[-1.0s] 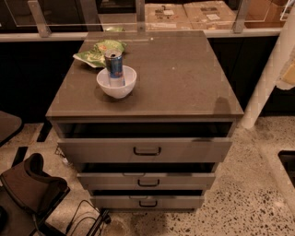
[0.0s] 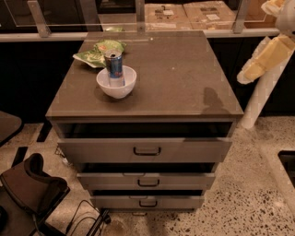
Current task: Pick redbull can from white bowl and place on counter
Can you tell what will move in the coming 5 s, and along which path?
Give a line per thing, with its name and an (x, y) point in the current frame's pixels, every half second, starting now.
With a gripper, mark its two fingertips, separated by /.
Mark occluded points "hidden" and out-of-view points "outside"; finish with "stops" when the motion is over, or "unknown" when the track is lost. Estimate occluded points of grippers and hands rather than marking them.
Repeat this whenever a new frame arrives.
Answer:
robot gripper with yellow fingers: (241, 79)/(264, 7) (219, 77)/(243, 11) (198, 74)/(223, 15) (183, 71)/(209, 17) (164, 70)/(193, 20) (139, 69)/(171, 25) (121, 70)/(153, 31) (112, 72)/(144, 37) (106, 74)/(137, 41) (105, 70)/(129, 45) (104, 67)/(121, 49)

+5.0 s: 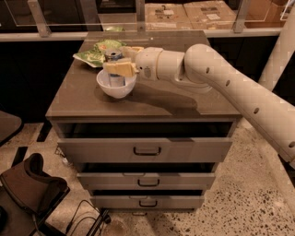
blue and silver Red Bull can: (115, 69) (116, 68) (115, 68) (115, 65) (117, 55) (128, 38) (141, 26) (156, 33) (171, 40) (176, 51) (177, 62)
robot gripper with yellow fingers: (104, 67)/(121, 49) (105, 65)/(119, 51) (105, 65)/(118, 52) (105, 61)/(118, 48) (106, 50)/(120, 39) (116, 30)/(131, 18) (129, 18)/(144, 6) (145, 26)/(159, 14) (161, 34)/(174, 22) (166, 45)/(178, 34) (168, 56)/(180, 47)

